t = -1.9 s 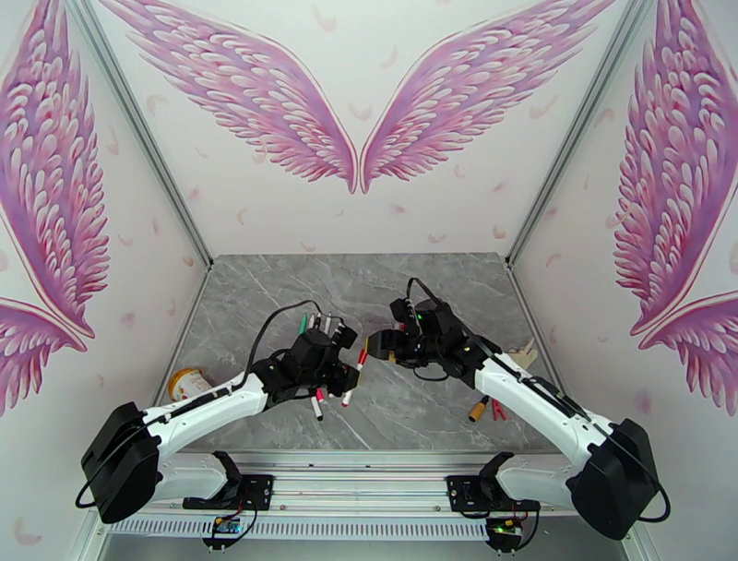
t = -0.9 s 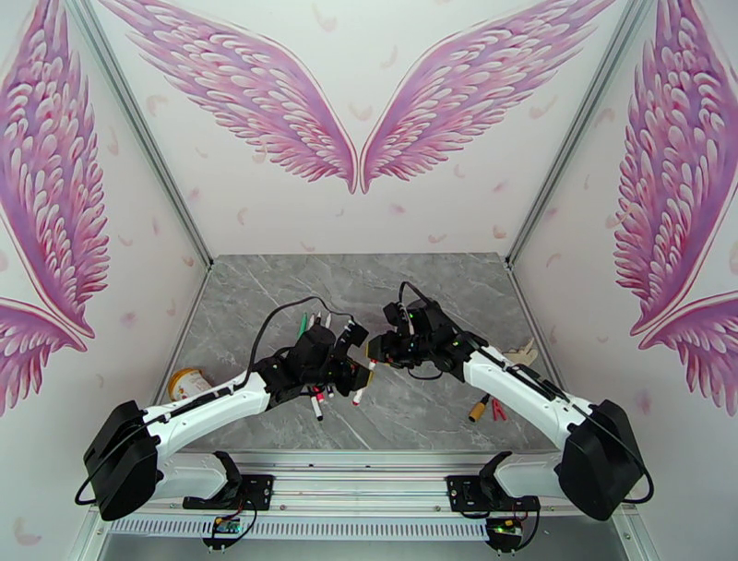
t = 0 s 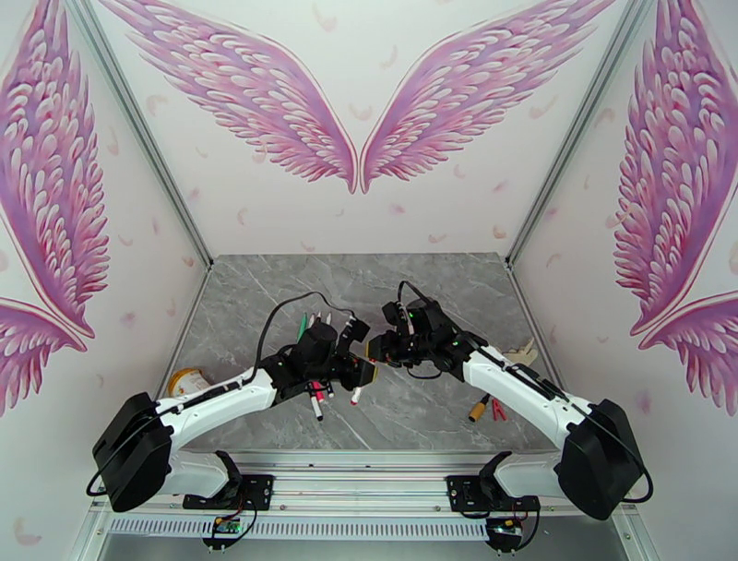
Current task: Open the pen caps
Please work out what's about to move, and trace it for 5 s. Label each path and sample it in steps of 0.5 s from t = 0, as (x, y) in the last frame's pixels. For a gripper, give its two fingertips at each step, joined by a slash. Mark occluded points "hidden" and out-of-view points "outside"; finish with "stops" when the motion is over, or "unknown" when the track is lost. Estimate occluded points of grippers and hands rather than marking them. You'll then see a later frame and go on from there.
white marker with red tip: (363, 381) (363, 380) (364, 381) (360, 396) (353, 395) (348, 385) (348, 384) (349, 384) (349, 384) (349, 384) (349, 376)
red pen cap: (375, 356) (376, 356) (379, 353) hidden hidden hidden hidden hidden hidden hidden (423, 330)
left gripper: (374, 371)/(370, 377) (374, 373)/(370, 380) (376, 373)/(372, 379) (370, 391)/(367, 398) (361, 388)/(359, 394) (356, 375)/(354, 381) (356, 373)/(354, 379) (358, 374)/(356, 380) (359, 374)/(356, 380) (359, 375)/(356, 380) (357, 368)/(354, 372)
right gripper: (369, 350)/(375, 354) (370, 350)/(376, 354) (372, 350)/(378, 354) (392, 334)/(398, 338) (395, 331)/(401, 336) (416, 339)/(420, 343) (422, 339)/(428, 342) (425, 336)/(431, 339) (425, 333)/(432, 336) (420, 331)/(430, 334) (416, 331)/(431, 337)

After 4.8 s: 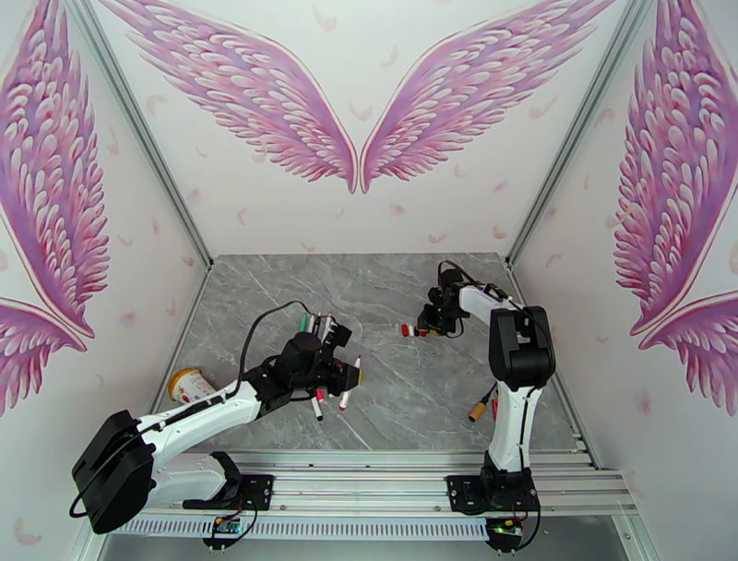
white marker with red tip: (349, 384) (348, 364) (346, 343) (341, 337) (335, 333) stops
left gripper: (359, 374)/(356, 380) (355, 358)/(351, 360) (351, 341)/(345, 341) (346, 336)/(339, 334) (340, 332)/(333, 331) (338, 333)/(328, 330) (333, 342)/(317, 339) (315, 381)/(297, 381) (315, 388)/(297, 389) (314, 392)/(300, 393) (311, 394)/(303, 394)
right gripper: (417, 330)/(431, 334) (415, 332)/(432, 341) (412, 334)/(432, 348) (410, 337)/(432, 351) (408, 339)/(432, 353) (407, 341)/(431, 354) (397, 349)/(424, 360) (391, 351)/(418, 363) (390, 353)/(416, 364) stops

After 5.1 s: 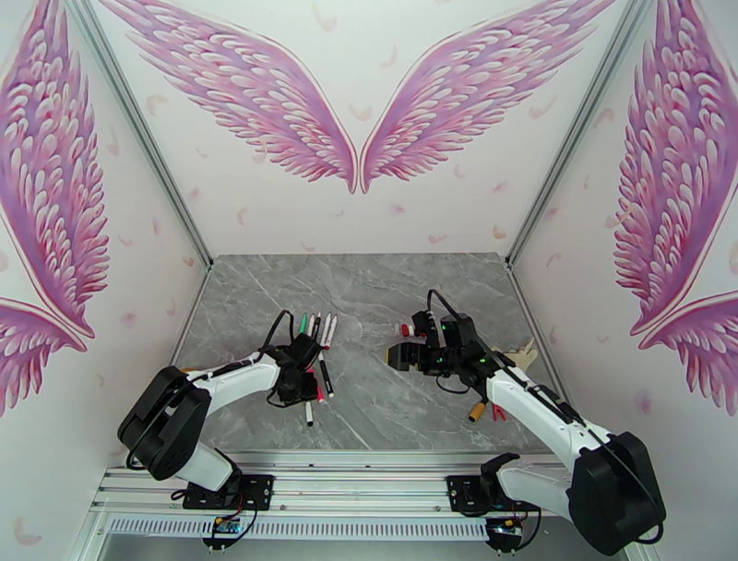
white marker with black tip: (308, 403) (307, 397) (335, 378) (361, 377) (364, 376) (364, 377) (363, 376) (357, 370) stops
black pen cap: hidden hidden (339, 351) (367, 352) (371, 351) (371, 351) (370, 351) (367, 346) stops
left gripper: (310, 395)/(303, 395) (312, 389)/(306, 390) (339, 368)/(337, 374) (364, 367)/(362, 373) (368, 367)/(365, 373) (369, 367)/(366, 373) (369, 368)/(366, 373) (371, 365)/(367, 371) (369, 366)/(365, 372) stops
right gripper: (386, 357)/(413, 367) (384, 356)/(410, 366) (374, 349)/(399, 361) (361, 340)/(384, 352) (362, 342)/(379, 351) (364, 344)/(373, 350) (365, 342)/(372, 347) (361, 336)/(368, 341) stops

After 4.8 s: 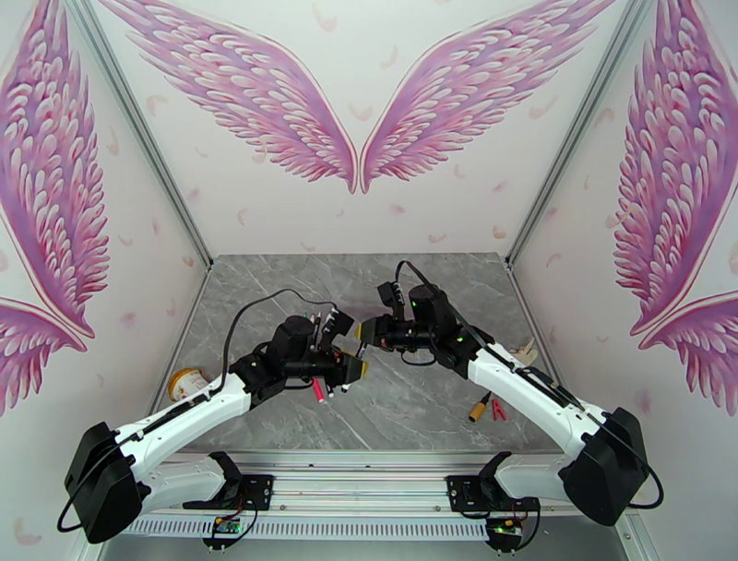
white marker with black tip: (354, 367) (353, 366) (353, 366) (352, 367) (353, 365) (357, 364) (361, 363) (366, 363) (367, 360) (362, 355) (362, 356)
right gripper: (357, 331)/(364, 337) (356, 333)/(363, 338) (355, 334)/(362, 339) (355, 332)/(362, 338) (357, 331)/(364, 337) (364, 331)/(371, 336) (379, 324)/(385, 329) (396, 314)/(402, 320) (413, 314)/(419, 319) (428, 329)/(434, 333) (431, 328)/(437, 332)

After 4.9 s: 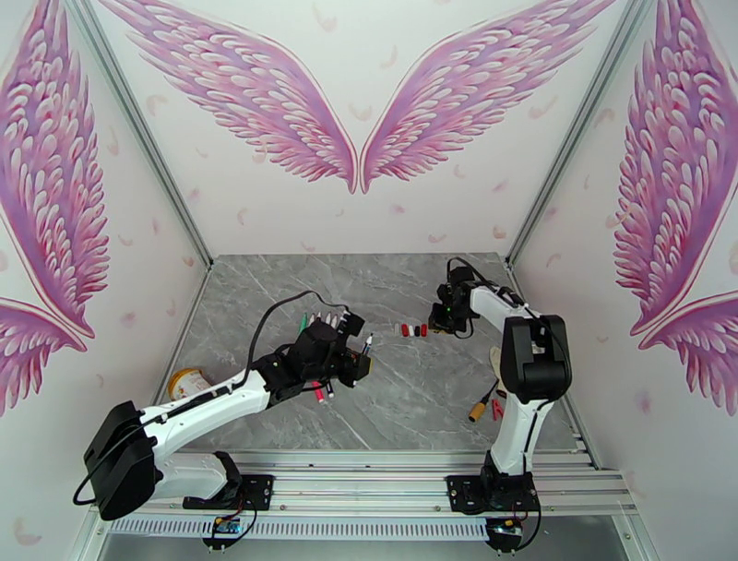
white marker with black tip: (362, 356) (363, 359) (364, 360) (355, 349) (351, 337) (348, 330) (344, 328) (340, 330) hidden hidden hidden
left gripper: (369, 362)/(366, 368) (369, 364)/(366, 369) (370, 365)/(367, 371) (361, 350)/(354, 351) (355, 341)/(348, 340) (352, 335)/(345, 334) (347, 331)/(340, 330) (346, 333)/(336, 332) (341, 343)/(329, 341) (337, 353)/(321, 351) (333, 361)/(316, 359)
right gripper: (431, 328)/(437, 331) (429, 331)/(436, 334) (424, 329)/(439, 335) (423, 321)/(441, 330) (413, 323)/(435, 334) (400, 327)/(426, 339) (375, 339)/(401, 350) (374, 342)/(400, 352) (373, 344)/(400, 354) stops

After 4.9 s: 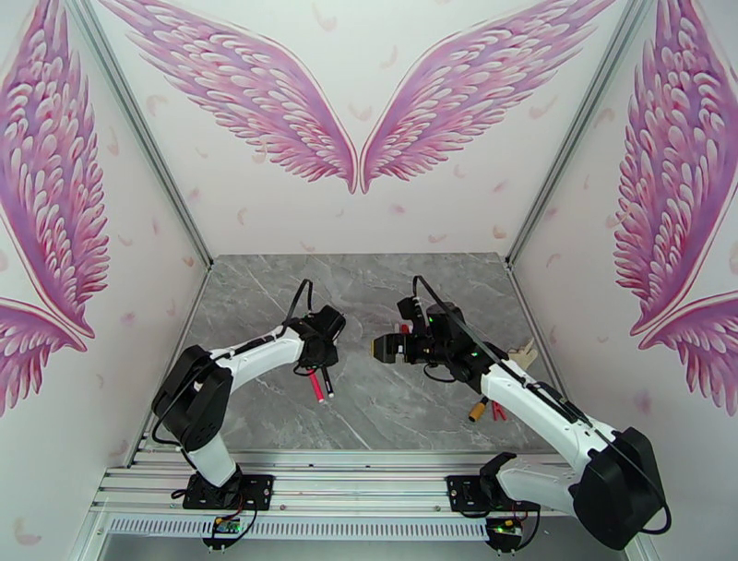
black marker with white end: (326, 377) (326, 377) (326, 377) (332, 377) (344, 375) (357, 373) (365, 373) (372, 373) stops
white pen cap: hidden hidden hidden hidden hidden (371, 350) (376, 350) (383, 350) stops
left gripper: (333, 360)/(316, 358) (332, 366)/(318, 364) (331, 372)/(320, 371) (336, 374)/(327, 374) (348, 371)/(342, 373) (360, 368)/(356, 373) (369, 367)/(366, 373) (377, 367)/(374, 373) (379, 366)/(376, 372) stops
right gripper: (372, 347)/(399, 358) (373, 351)/(400, 361) (374, 355)/(401, 364) (374, 353)/(400, 363) (372, 346)/(398, 357) (371, 339)/(395, 352) (372, 338)/(393, 350) (375, 341)/(391, 350) stops

